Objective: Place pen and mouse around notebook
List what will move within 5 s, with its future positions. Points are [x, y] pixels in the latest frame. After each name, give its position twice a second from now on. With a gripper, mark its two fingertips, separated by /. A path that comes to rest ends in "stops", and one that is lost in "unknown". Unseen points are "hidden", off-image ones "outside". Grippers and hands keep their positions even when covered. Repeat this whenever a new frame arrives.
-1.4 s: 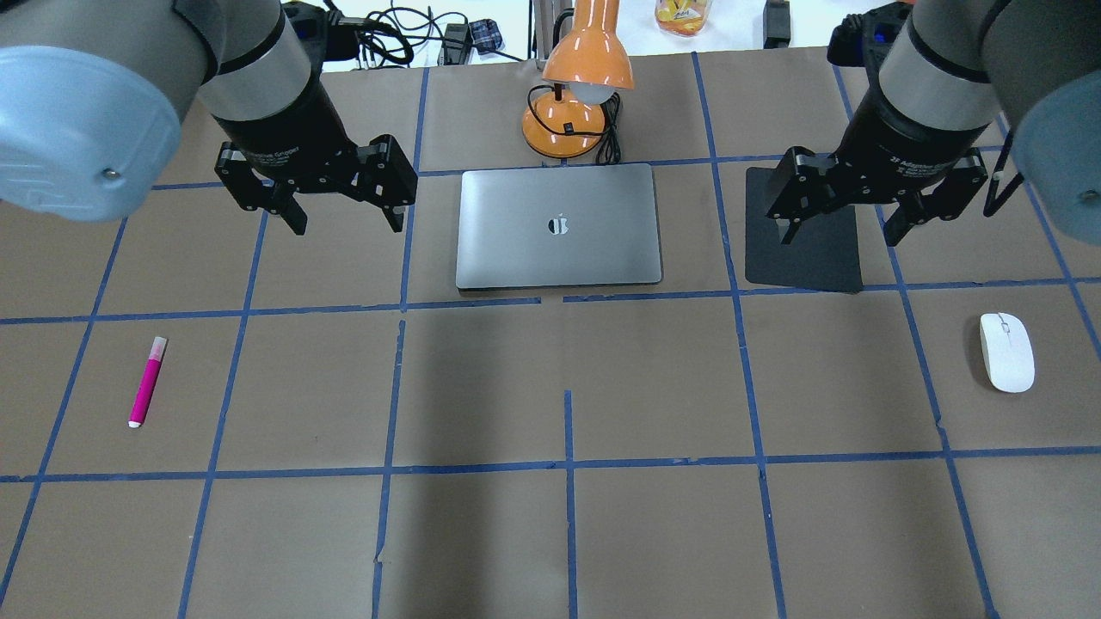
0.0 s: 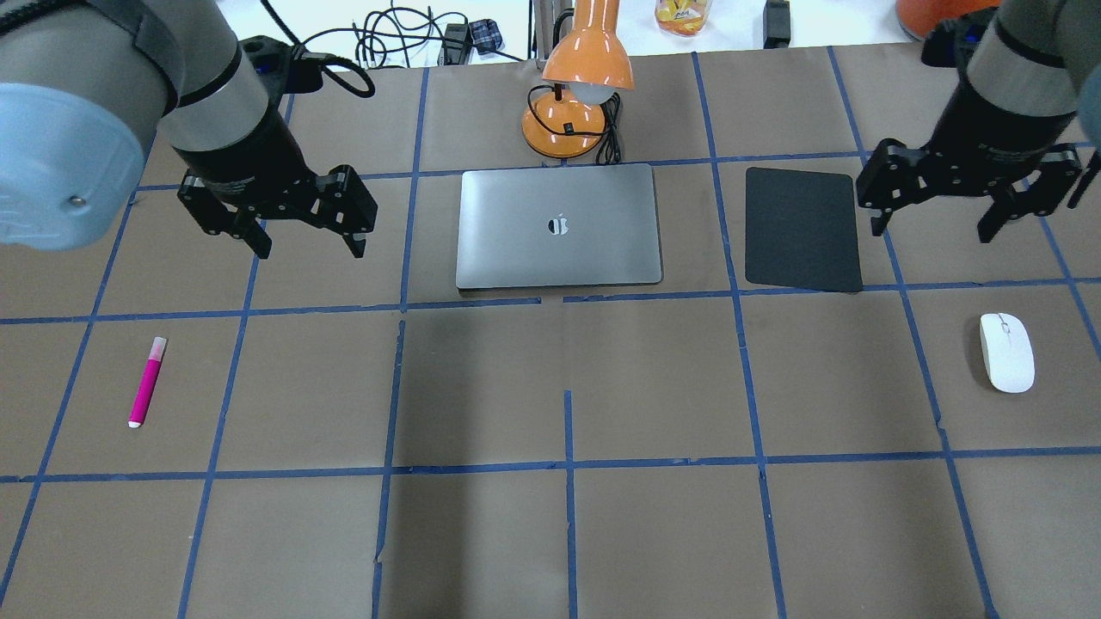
pink marker pen: [148, 382] [148, 382] [148, 382] [148, 382] [148, 382] [148, 380] [175, 371] [275, 355] [414, 353] [501, 349] [559, 340]
white computer mouse: [1006, 351] [1006, 351] [1006, 351] [1006, 351] [1006, 351] [1006, 351] [1006, 351] [1006, 351] [1010, 347] [994, 298] [928, 236]
robot's left gripper: [230, 267]/[312, 266] [153, 308]/[223, 311] [108, 357]/[166, 366] [115, 375]/[166, 381] [135, 382]/[157, 383] [139, 382]/[153, 381] [171, 370]/[187, 366] [268, 353]/[283, 343] [431, 363]/[442, 349] [501, 360]/[505, 344] [558, 350]/[560, 335]
robot's right gripper: [956, 231]/[1055, 241] [1013, 288]/[1099, 302] [991, 324]/[1068, 333] [976, 327]/[1046, 336] [972, 334]/[1039, 345] [972, 336]/[1039, 346] [970, 341]/[1037, 351] [971, 344]/[1030, 354] [983, 342]/[1027, 348] [989, 288]/[1033, 292] [895, 228]/[937, 231]

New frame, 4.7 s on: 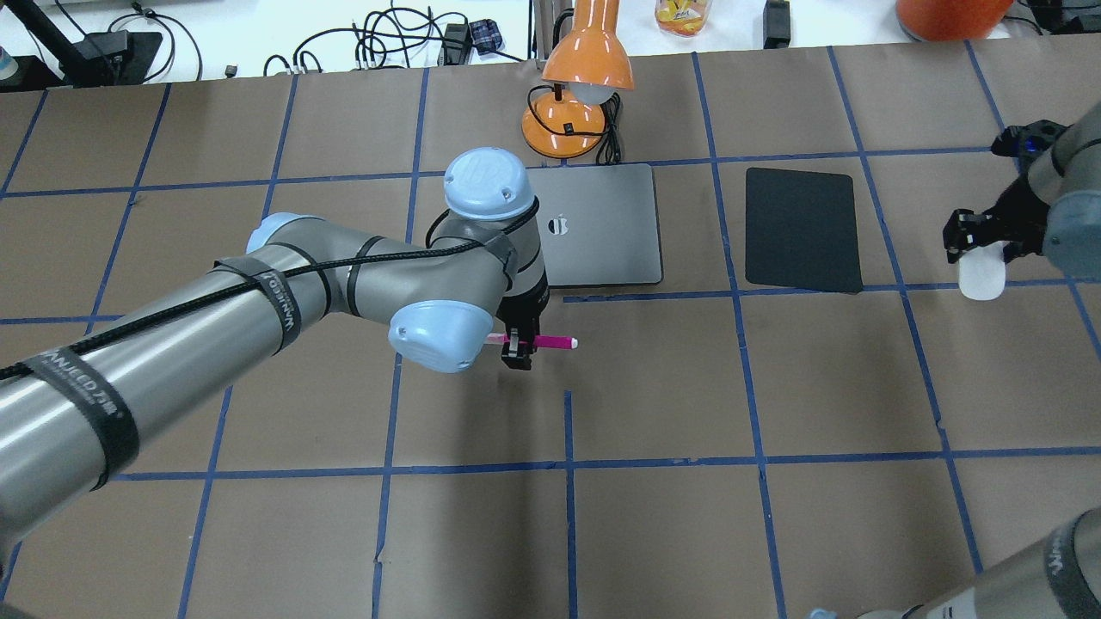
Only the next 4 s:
pink marker pen: [530, 340] [574, 344] [576, 354] stops
white computer mouse: [981, 263] [887, 218] [827, 208] [800, 211] stops
robot's left gripper: [522, 351]/[525, 336] [573, 357]/[574, 343] [543, 357]/[555, 312] [503, 310]/[549, 263] [415, 253]/[492, 228] [346, 235]/[431, 219] [333, 225]/[420, 210] [327, 229]/[415, 215] [326, 233]/[413, 218]
robot's right gripper: [955, 259]/[999, 262] [847, 209]/[887, 212] [788, 204]/[826, 207] [775, 205]/[820, 208] [776, 193]/[837, 197] [793, 186]/[867, 189] [785, 201]/[873, 198] [799, 211]/[894, 208] [802, 209]/[900, 209]

